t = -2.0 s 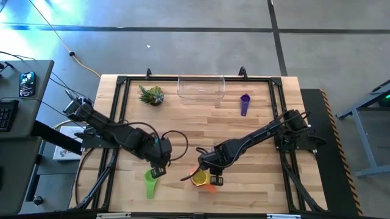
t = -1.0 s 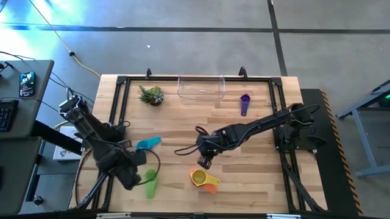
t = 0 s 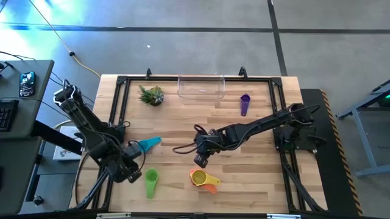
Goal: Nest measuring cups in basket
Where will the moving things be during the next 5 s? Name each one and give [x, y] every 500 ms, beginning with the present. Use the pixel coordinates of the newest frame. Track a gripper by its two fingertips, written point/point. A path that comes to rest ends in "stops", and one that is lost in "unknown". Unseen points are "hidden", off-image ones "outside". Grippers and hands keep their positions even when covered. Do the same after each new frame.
green measuring cup: [151, 181] [151, 181] [151, 181] [151, 181] [155, 180] [167, 168] [175, 152] [181, 138] [181, 140] stops
robot's left gripper: [136, 165]/[139, 170] [142, 166]/[145, 171] [145, 169]/[149, 173] [147, 170]/[150, 173] [150, 171]/[151, 171] [162, 163]/[162, 163] [172, 142]/[172, 142] [174, 130]/[175, 130] [176, 134]/[176, 134] [175, 135]/[176, 136] [175, 135]/[177, 137]
robot's right gripper: [197, 152]/[198, 151] [197, 154]/[198, 152] [197, 154]/[198, 153] [197, 154]/[198, 153] [198, 154]/[198, 153] [200, 149]/[201, 147] [199, 130]/[200, 128] [194, 113]/[195, 111] stops

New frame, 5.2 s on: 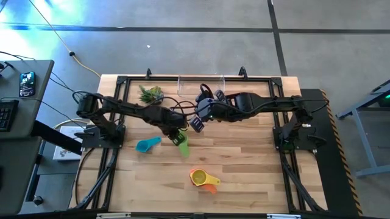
green measuring cup: [182, 142] [182, 142] [182, 142] [182, 142] [182, 142] [182, 142] [184, 143] [186, 144] [188, 141] [198, 158] [200, 169]
robot's left gripper: [173, 133]/[175, 135] [168, 125]/[169, 128] [159, 118]/[160, 120] [154, 116]/[155, 119] stops
robot's right gripper: [195, 110]/[196, 108] [195, 110]/[197, 108] [191, 115]/[196, 112] [187, 123]/[192, 121] [185, 134]/[190, 131] [185, 136]/[190, 133] [186, 138]/[189, 136] [189, 139]/[189, 139] [191, 133]/[191, 133] [194, 150]/[194, 150] [195, 163]/[195, 163]

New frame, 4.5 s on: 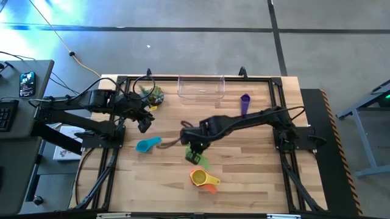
green measuring cup: [198, 158] [200, 169] [202, 176] stops
robot's left gripper: [153, 116]/[154, 119] [153, 116]/[155, 118] [155, 120]/[157, 122] [159, 123]/[161, 125] [159, 125]/[161, 127] [159, 125]/[161, 128] [159, 125]/[161, 128] [157, 124]/[158, 127] [146, 132]/[148, 135] [137, 141]/[139, 144] [136, 140]/[139, 144]
robot's right gripper: [194, 150]/[194, 150] [195, 163]/[195, 163] [196, 169]/[196, 169] [196, 173]/[196, 173] [197, 170]/[197, 170] [198, 173]/[198, 170] [196, 168]/[196, 165] [195, 153]/[196, 150] [201, 134]/[203, 132] [202, 130]/[203, 127] [202, 130]/[203, 128]

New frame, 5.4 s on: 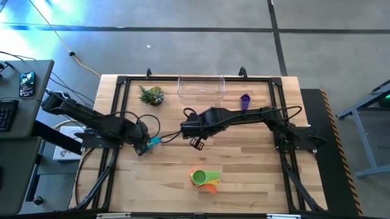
blue measuring cup: [147, 144] [147, 144] [147, 144] [159, 143] [171, 141] [183, 139] [186, 141] [185, 144] stops
robot's left gripper: [139, 140]/[142, 144] [138, 140]/[141, 144] [140, 141]/[141, 143] [148, 144]/[148, 144] [164, 144]/[164, 144] [177, 136]/[177, 137] [180, 138]/[180, 138] [179, 139]/[179, 140] [179, 139]/[179, 140] [177, 138]/[178, 140] [165, 131]/[166, 133]
robot's right gripper: [201, 130]/[203, 128] [202, 131]/[203, 128] [202, 131]/[203, 129] [202, 131]/[203, 129] [204, 115]/[206, 113] [209, 104]/[211, 102] [209, 103]/[212, 101] [209, 103]/[212, 101] [209, 103]/[212, 101] [209, 103]/[212, 101] [205, 105]/[207, 103]

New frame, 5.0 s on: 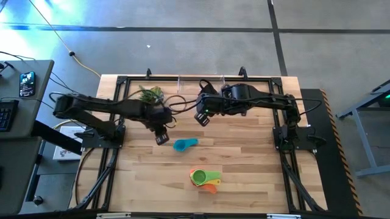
blue measuring cup: [184, 144] [184, 144] [184, 144] [184, 144] [184, 144] [184, 144] [184, 144] [186, 147] [192, 153] [199, 162] [203, 174]
robot's left gripper: [165, 131]/[166, 133] [156, 125]/[157, 127] [153, 123]/[153, 125] [152, 121]/[153, 123] [150, 119]/[151, 121] stops
robot's right gripper: [205, 105]/[207, 103] [191, 113]/[195, 108] [178, 128]/[180, 121] [177, 139]/[177, 132] [179, 143]/[179, 136] [179, 143]/[179, 137] [180, 141]/[181, 138] [182, 141]/[182, 141] [183, 141]/[183, 141] [196, 157]/[196, 157] [201, 168]/[201, 168]

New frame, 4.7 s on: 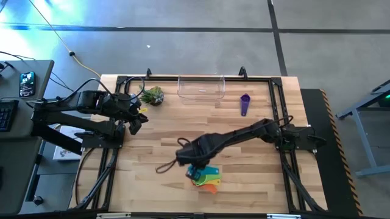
robot's left gripper: [147, 118]/[148, 120] [147, 118]/[148, 120] [147, 118]/[148, 120] [147, 118]/[148, 120] [147, 118]/[148, 120] [147, 116]/[148, 118] [145, 104]/[147, 106] [142, 93]/[144, 95] [140, 85]/[142, 86] [144, 86]/[147, 87] [146, 87]/[149, 88]
robot's right gripper: [199, 164]/[199, 164] [201, 170]/[201, 170] [202, 171]/[202, 171] [201, 172]/[202, 169] [202, 149]/[204, 146] [212, 123]/[214, 121] [232, 105]/[234, 104] [240, 96]/[244, 94] stops

